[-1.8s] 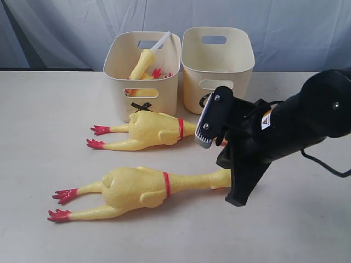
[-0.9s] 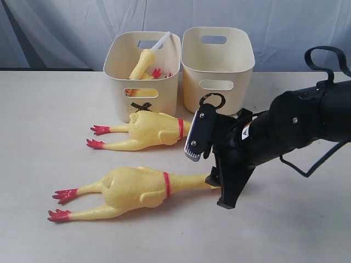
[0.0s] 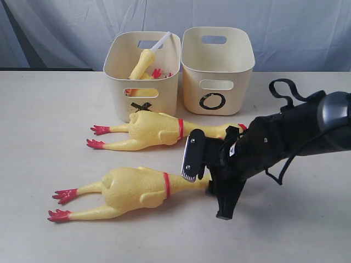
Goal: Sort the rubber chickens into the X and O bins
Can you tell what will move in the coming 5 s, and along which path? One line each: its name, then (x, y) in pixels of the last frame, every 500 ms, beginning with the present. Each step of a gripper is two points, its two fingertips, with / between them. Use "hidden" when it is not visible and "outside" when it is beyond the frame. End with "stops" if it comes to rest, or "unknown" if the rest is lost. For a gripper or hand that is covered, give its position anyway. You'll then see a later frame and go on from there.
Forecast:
yellow rubber chicken: (146, 190) (152, 172) (139, 141) (138, 82) (145, 4) hidden (208, 4) (245, 15) (255, 26) (243, 51) (241, 55)
robot's right gripper: (209, 197)/(213, 172) (210, 190)/(212, 181) (208, 176)/(210, 168) (200, 104)/(204, 97) (212, 47)/(218, 41) (248, 18)/(254, 13) (248, 39)/(253, 35) (294, 45)/(300, 41) (297, 57)/(303, 53) (287, 77)/(292, 73) (283, 65)/(288, 61)

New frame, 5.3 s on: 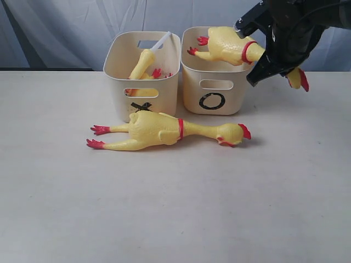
yellow rubber chicken: (241, 52) (241, 55) (235, 61) (230, 66) (228, 66) (228, 66) (228, 66) hidden hidden (228, 66) (228, 66)
robot's right gripper: (282, 73)/(287, 69) (277, 77)/(289, 68) (270, 75)/(283, 64) (249, 61)/(274, 41) (248, 35)/(278, 17) (175, 58)/(200, 35) (173, 95)/(193, 71) (188, 133)/(200, 108) (198, 143)/(206, 118) (199, 149)/(205, 124) (204, 142)/(205, 135)

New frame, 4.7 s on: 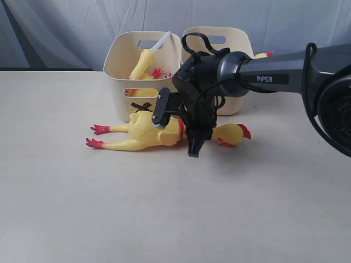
yellow rubber chicken: (165, 131) (166, 134) (158, 149) (143, 149) (130, 108) (149, 55) (181, 44) (206, 36) (199, 40) (194, 44) (194, 50)
robot's right gripper: (202, 145)/(205, 130) (206, 142)/(207, 136) (209, 154)/(210, 148) (183, 164)/(185, 158) (173, 129)/(177, 124) (185, 73)/(191, 69) (213, 49)/(221, 49) (199, 56)/(206, 59) (188, 70)/(193, 73) (188, 71)/(193, 74) (187, 74)/(192, 77)

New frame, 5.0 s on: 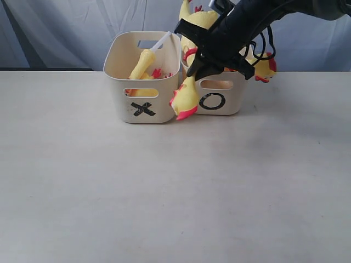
yellow rubber chicken: (194, 50) (193, 50) (186, 57) (182, 62) (182, 62) (182, 62) (181, 60) (180, 58) (184, 57) (193, 54) (196, 54)
robot's right gripper: (187, 74)/(192, 77) (187, 74)/(192, 77) (180, 67)/(195, 77) (179, 67)/(195, 77) (168, 76)/(184, 84) (170, 76)/(192, 87) (164, 78)/(184, 88) (167, 82)/(177, 87) (169, 71)/(178, 76) (186, 75)/(195, 79) (189, 75)/(198, 78)

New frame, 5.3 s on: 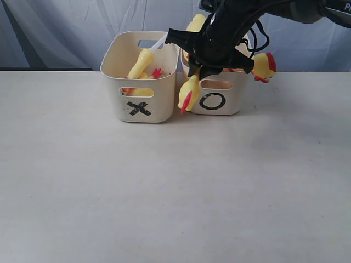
yellow rubber chicken: (196, 54) (199, 61) stops
robot's right gripper: (190, 75)/(198, 78) (184, 70)/(203, 77) (179, 58)/(208, 69) (222, 38)/(225, 38) (271, 5)/(271, 4) (300, 63)/(300, 63) outside outside outside outside outside

